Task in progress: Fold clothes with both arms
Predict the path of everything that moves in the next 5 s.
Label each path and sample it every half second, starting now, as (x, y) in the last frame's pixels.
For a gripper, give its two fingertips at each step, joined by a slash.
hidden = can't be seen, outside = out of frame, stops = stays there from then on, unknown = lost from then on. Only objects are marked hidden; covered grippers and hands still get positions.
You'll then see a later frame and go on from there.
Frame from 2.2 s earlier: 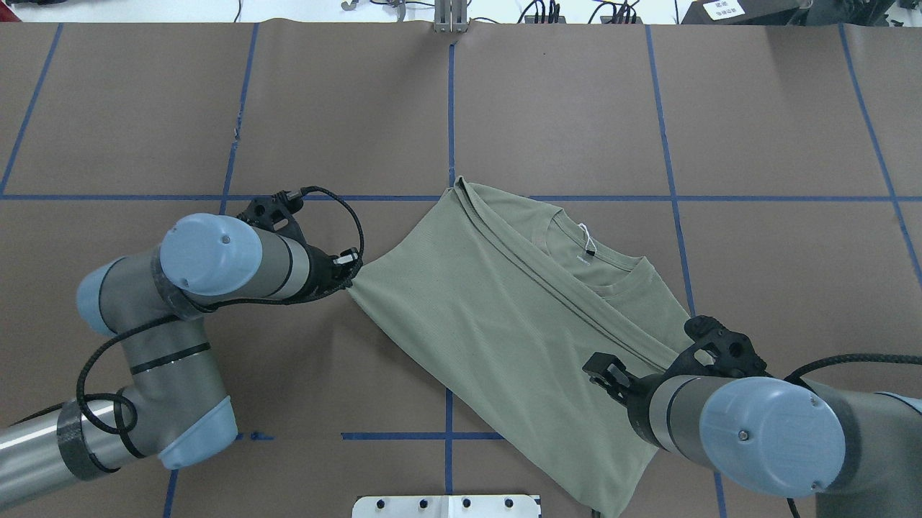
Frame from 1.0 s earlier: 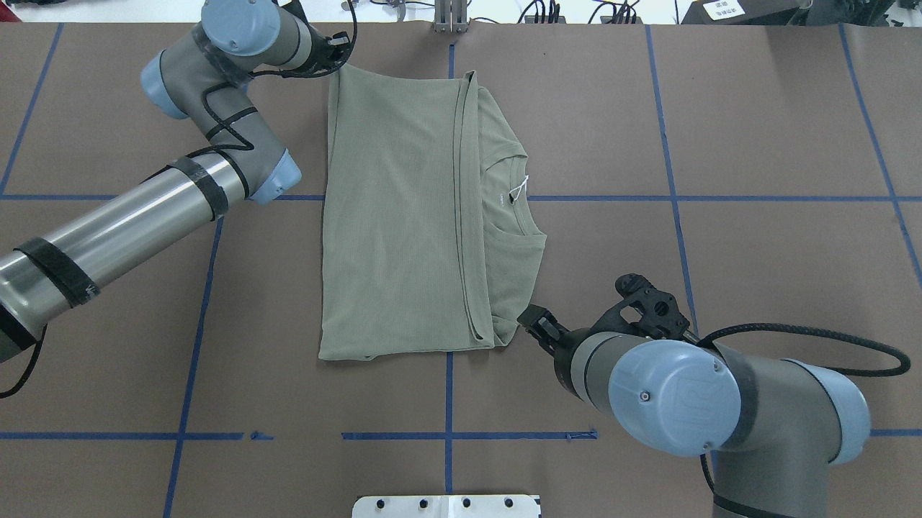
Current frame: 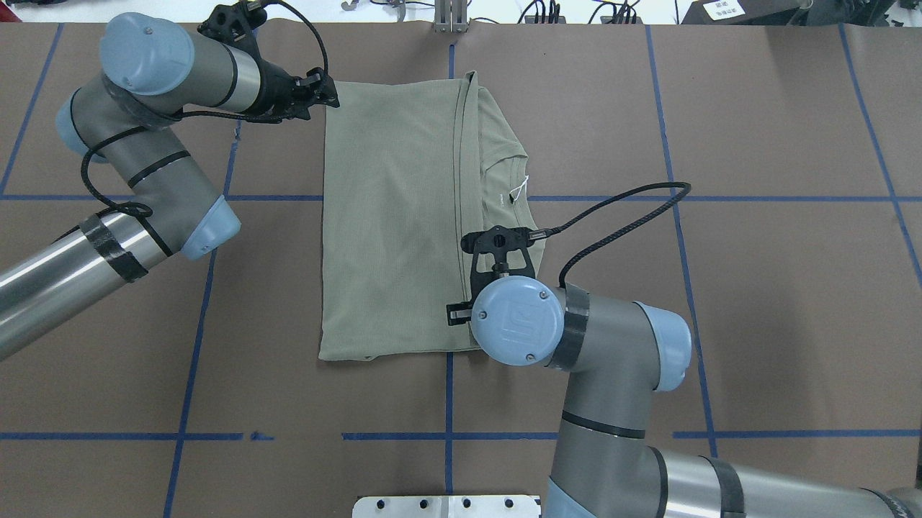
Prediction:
robot's left gripper: (311, 113)/(337, 102) (308, 118)/(335, 106) (306, 120)/(333, 108) (304, 123)/(331, 111) (306, 123)/(333, 110) (302, 126)/(328, 113) (291, 132)/(318, 119) (290, 132)/(317, 119) (291, 133)/(318, 120) (293, 134)/(319, 121) (281, 147)/(308, 135)
robot's right gripper: (470, 309)/(526, 304) (458, 311)/(481, 305) (465, 319)/(467, 318) (481, 319)/(481, 319) (524, 319)/(524, 319) (494, 313)/(508, 308) (460, 317)/(510, 298) (469, 329)/(518, 308) (511, 322)/(560, 299) (553, 322)/(602, 296) (484, 285)/(533, 262)

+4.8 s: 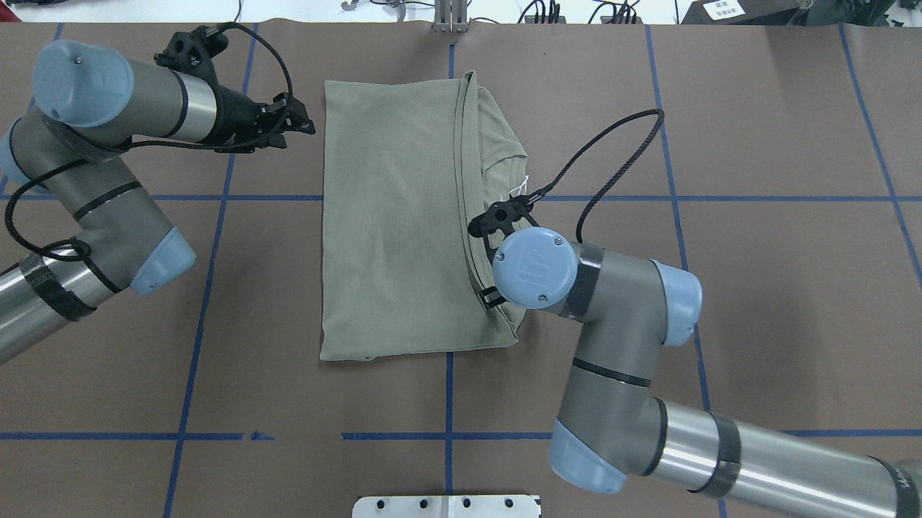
robot's left gripper: (286, 141)/(313, 128) (278, 152)/(304, 139) (278, 152)/(305, 140) (277, 153)/(304, 140) (279, 152)/(306, 140) (281, 152)/(308, 139) (275, 159)/(302, 146) stops
robot's right gripper: (504, 295)/(553, 270) (470, 279)/(519, 257) (474, 280)/(521, 259) (477, 283)/(524, 262) (503, 276)/(550, 255) (555, 274)/(602, 249) (486, 235)/(536, 216) (463, 205)/(510, 190) (492, 180)/(538, 163) (513, 151)/(560, 134) (475, 210)/(527, 212)

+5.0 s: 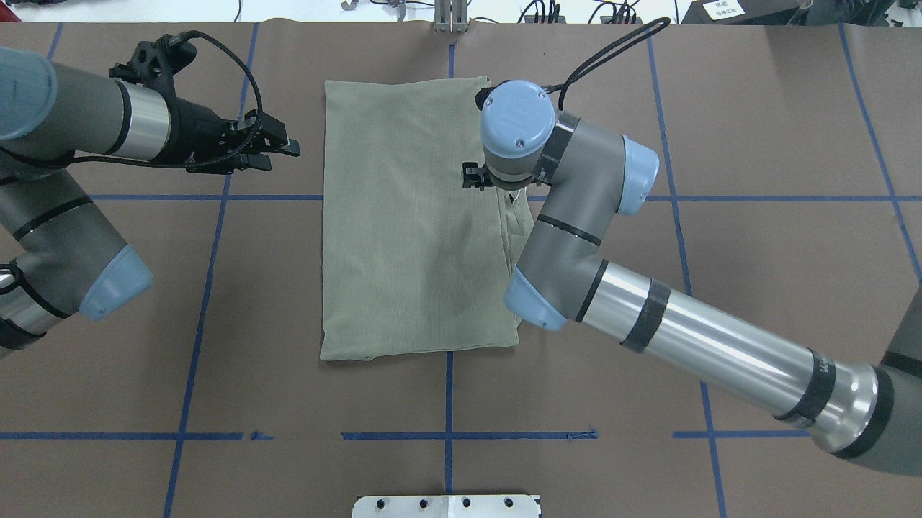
olive green T-shirt: (422, 219) (422, 219) (422, 219) (422, 219) (422, 220) (422, 221) (422, 223) (438, 246) stops
robot's left gripper: (271, 164)/(298, 151) (270, 165)/(297, 152) (270, 165)/(297, 152) (270, 165)/(297, 152) (270, 164)/(297, 151) (268, 166)/(294, 153) (279, 189)/(305, 171) (322, 304)/(348, 284) (321, 363)/(349, 346) (324, 387)/(351, 372) (323, 386)/(349, 372)
robot's right gripper: (475, 206)/(527, 208) (494, 283)/(545, 304) (497, 304)/(536, 332) (501, 301)/(533, 324) (503, 304)/(527, 321) (512, 312)/(514, 314) (509, 320)/(510, 321) (531, 347)/(532, 348) (534, 354)/(535, 355) stops

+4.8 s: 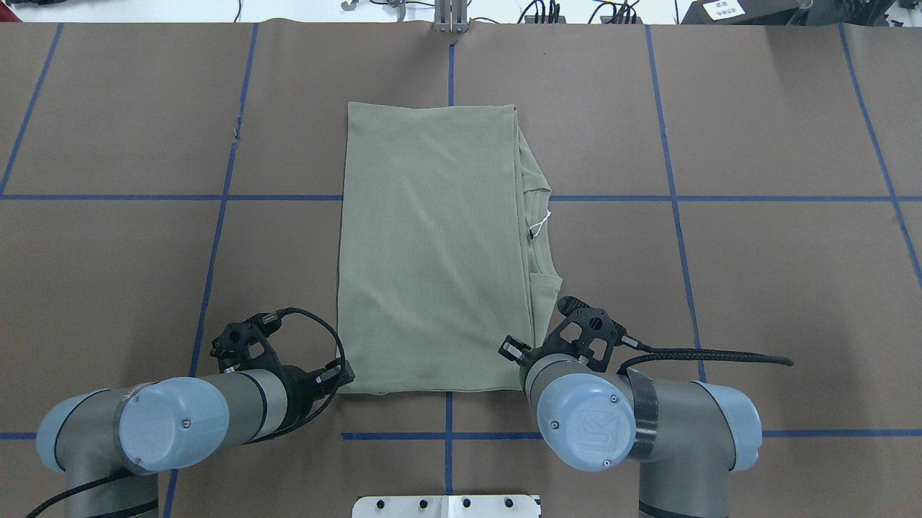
olive green T-shirt: (441, 252) (441, 252) (441, 252) (441, 252) (443, 258) (449, 287) (451, 272) (452, 252) (452, 243) (449, 235) (447, 229)
robot's left gripper: (323, 389)/(349, 374) (327, 377)/(353, 364) (331, 379)/(357, 368) (354, 373)/(355, 373) (352, 375)/(353, 375) (358, 398)/(359, 397) (351, 354)/(352, 353) (351, 245)/(352, 244) (356, 206)/(357, 205) (355, 179)/(356, 179) (328, 134)/(344, 126)
robot's right gripper: (532, 356)/(534, 357) (531, 356)/(532, 357) (529, 355)/(530, 356) (527, 355)/(529, 356) (529, 356)/(531, 357) (535, 377)/(537, 378) (558, 323)/(559, 324) (539, 223)/(541, 224) (522, 197)/(523, 198) (522, 179)/(524, 180) (533, 120)/(566, 130)

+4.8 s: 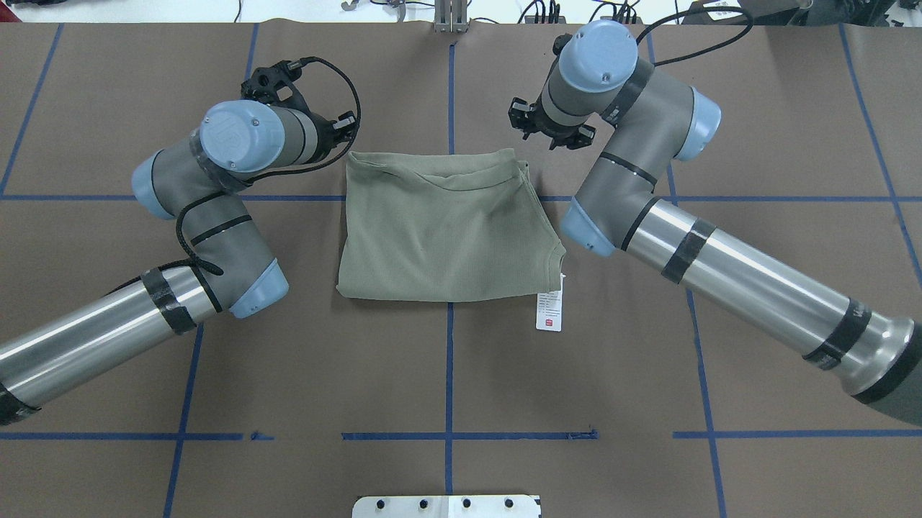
robot's left gripper: (337, 144)/(346, 139) (302, 128)/(341, 111) (193, 155)/(242, 151) (9, 164)/(62, 179) outside outside outside outside outside outside outside
robot's right gripper: (527, 136)/(549, 145) (553, 104)/(600, 118) (675, 118)/(724, 129) (830, 154)/(880, 154) outside outside outside outside outside outside outside

